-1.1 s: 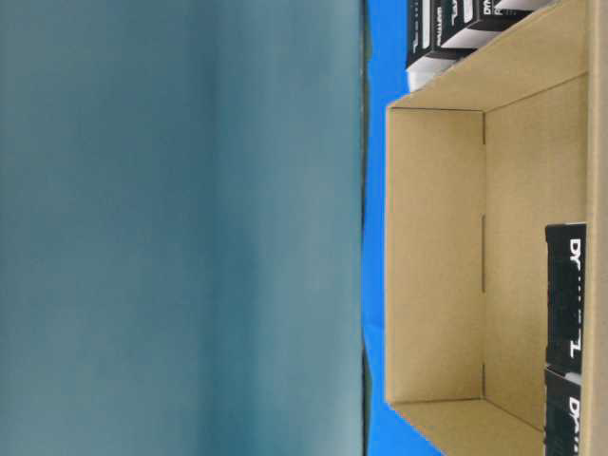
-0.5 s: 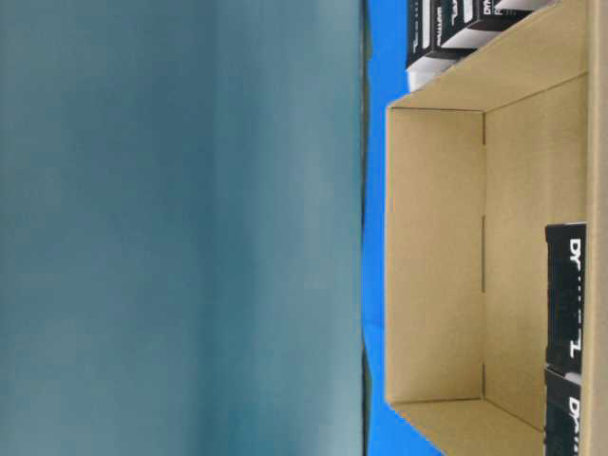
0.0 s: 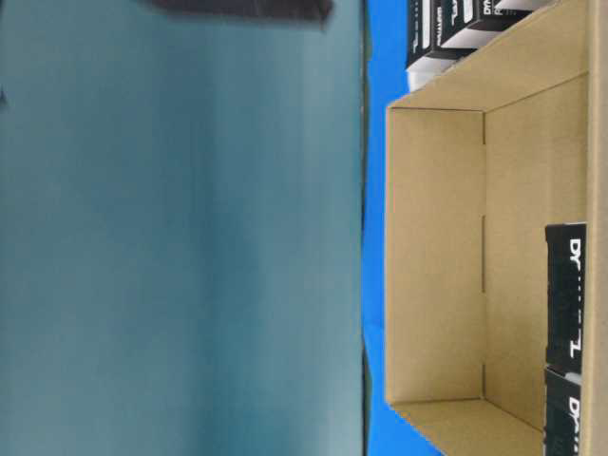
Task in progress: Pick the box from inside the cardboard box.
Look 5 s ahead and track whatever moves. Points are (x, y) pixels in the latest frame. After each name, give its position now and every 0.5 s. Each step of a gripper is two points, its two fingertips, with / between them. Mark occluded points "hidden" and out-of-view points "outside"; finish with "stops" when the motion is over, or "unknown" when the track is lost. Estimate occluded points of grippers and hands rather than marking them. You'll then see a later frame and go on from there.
black and white Dynamixel box: (591, 299) (591, 299) (591, 299) (591, 299) (592, 300) (593, 300) (585, 299) (575, 298) (564, 298) (561, 297) (560, 296)
black robot gripper: (331, 9)/(315, 13) (396, 152)/(380, 154) (455, 221)/(430, 222) (514, 266)/(475, 265) (560, 293)/(510, 290) (595, 307)/(538, 301) (592, 307)/(537, 301) (579, 305)/(530, 298) (567, 302)/(522, 296) (561, 308)/(517, 300) (569, 302)/(521, 298)

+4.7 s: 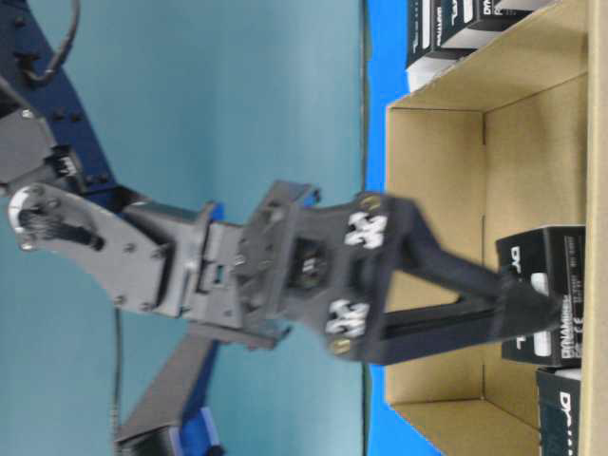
black and white Dynamixel box: (560, 296) (560, 296) (560, 296) (538, 296) (346, 176) (201, 81) hidden hidden hidden hidden hidden
black robot gripper: (560, 312)/(515, 303) (576, 294)/(526, 294) (599, 289)/(540, 291) (573, 292)/(520, 290) (355, 154)/(327, 163) (195, 43)/(182, 62) outside outside outside outside outside

